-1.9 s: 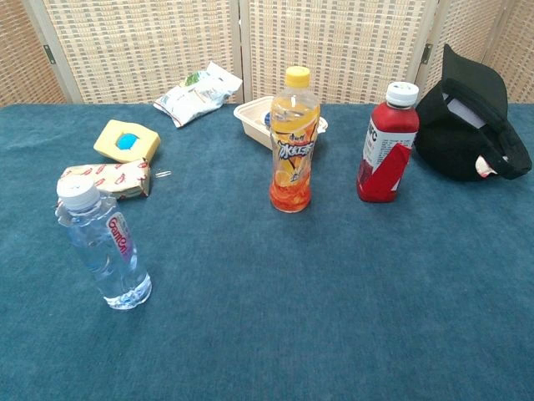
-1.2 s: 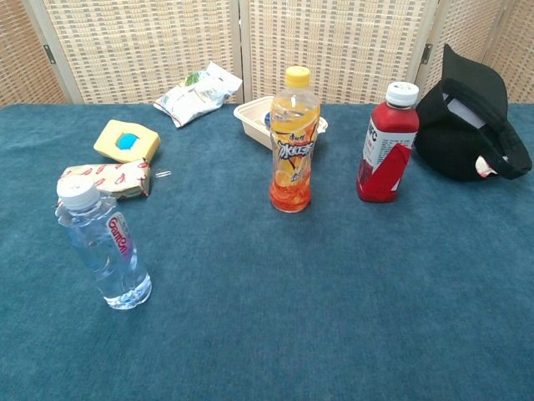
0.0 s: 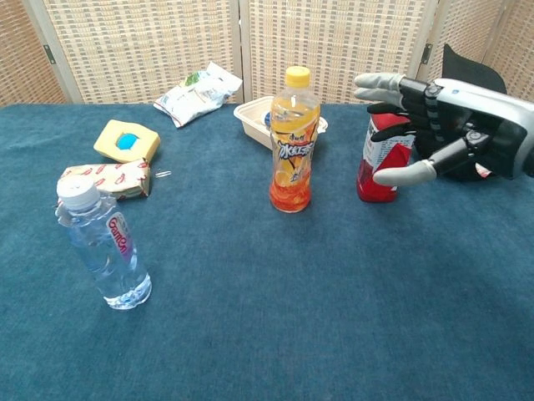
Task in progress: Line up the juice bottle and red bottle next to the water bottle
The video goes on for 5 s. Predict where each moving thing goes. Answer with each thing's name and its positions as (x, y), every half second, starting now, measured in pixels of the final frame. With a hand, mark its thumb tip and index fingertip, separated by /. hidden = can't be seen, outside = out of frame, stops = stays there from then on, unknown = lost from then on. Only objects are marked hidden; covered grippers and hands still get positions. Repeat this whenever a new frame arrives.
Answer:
orange juice bottle with yellow cap: (294, 144) (294, 144) (294, 144) (293, 144) (291, 143) (286, 139) (264, 169) (234, 210) (215, 226) (225, 229) (225, 229)
five-fingered robot hand: (375, 177)/(356, 80) (343, 160)/(338, 83) (309, 151)/(308, 81) (286, 151)/(290, 90) (278, 144)/(275, 102) (272, 135)/(268, 103) (250, 168)/(235, 136) (219, 216)/(195, 179) (202, 241)/(179, 195) (214, 231)/(173, 139) (288, 151)/(248, 52)

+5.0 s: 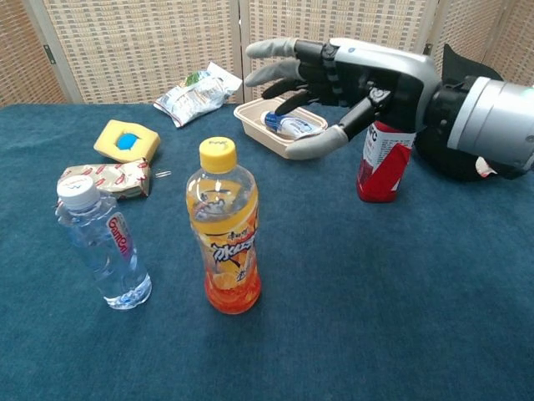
red bottle with white cap: (388, 145) (388, 145) (388, 145) (388, 145) (388, 145) (388, 145) (383, 146) (368, 150) (349, 201) (349, 229) (346, 238)
five-fingered robot hand: (288, 151)/(248, 52) (350, 116)/(331, 21) (399, 96)/(395, 8) (402, 116)/(400, 49) (388, 135)/(388, 77) (379, 144)/(376, 92) (373, 137)/(364, 106) (363, 141)/(343, 112) (347, 198)/(312, 162) (348, 232)/(306, 194) (345, 245)/(302, 206)

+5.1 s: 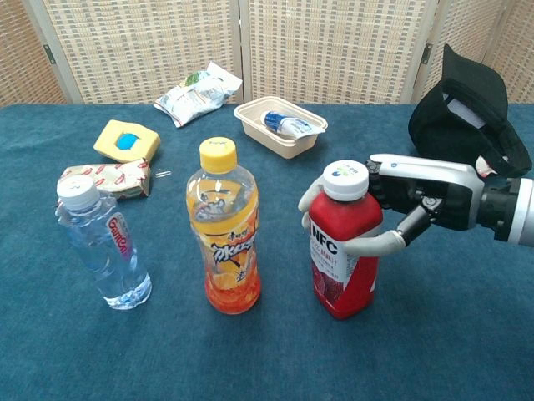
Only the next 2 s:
red bottle with white cap: (345, 240) (363, 247) stops
five-fingered robot hand: (344, 246)/(301, 207) (365, 272)/(295, 172) (398, 215)/(338, 113) (454, 150)/(416, 69) outside

